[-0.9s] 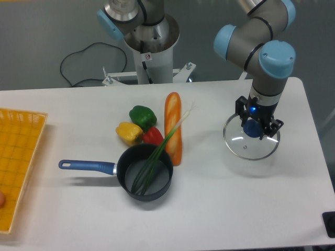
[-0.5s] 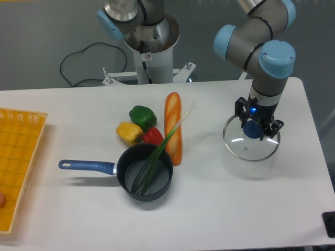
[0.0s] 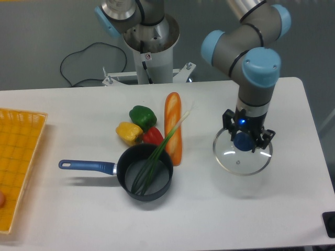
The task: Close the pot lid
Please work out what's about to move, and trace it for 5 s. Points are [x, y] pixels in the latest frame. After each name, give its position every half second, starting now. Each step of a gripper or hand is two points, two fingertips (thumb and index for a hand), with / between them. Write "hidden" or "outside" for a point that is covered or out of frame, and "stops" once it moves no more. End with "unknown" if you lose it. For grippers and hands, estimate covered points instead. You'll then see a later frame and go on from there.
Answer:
glass lid with blue knob: [242, 151] [220, 157] [197, 162] [176, 166] [160, 165] [148, 163] [146, 163] [144, 164] [143, 166] stops
gripper: [253, 150]/[235, 140] [232, 158]/[214, 148] [205, 162]/[187, 153] [183, 163]/[166, 155] [166, 163]/[149, 155] [154, 162]/[137, 154] [152, 163]/[136, 156] [150, 164]/[134, 157] [151, 166]/[134, 158] stops

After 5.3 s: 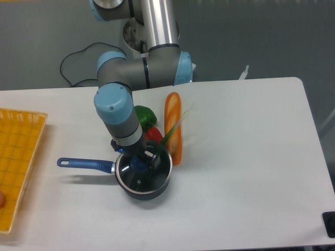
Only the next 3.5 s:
human hand: outside outside outside outside outside outside [127, 210]/[126, 196] [144, 174]/[146, 157]
gripper: [150, 168]/[134, 160] [152, 168]/[133, 159] [156, 168]/[132, 156] [159, 164]/[134, 153] [191, 156]/[163, 146] [239, 142]/[210, 133] [278, 127]/[249, 115] [310, 115]/[282, 104]

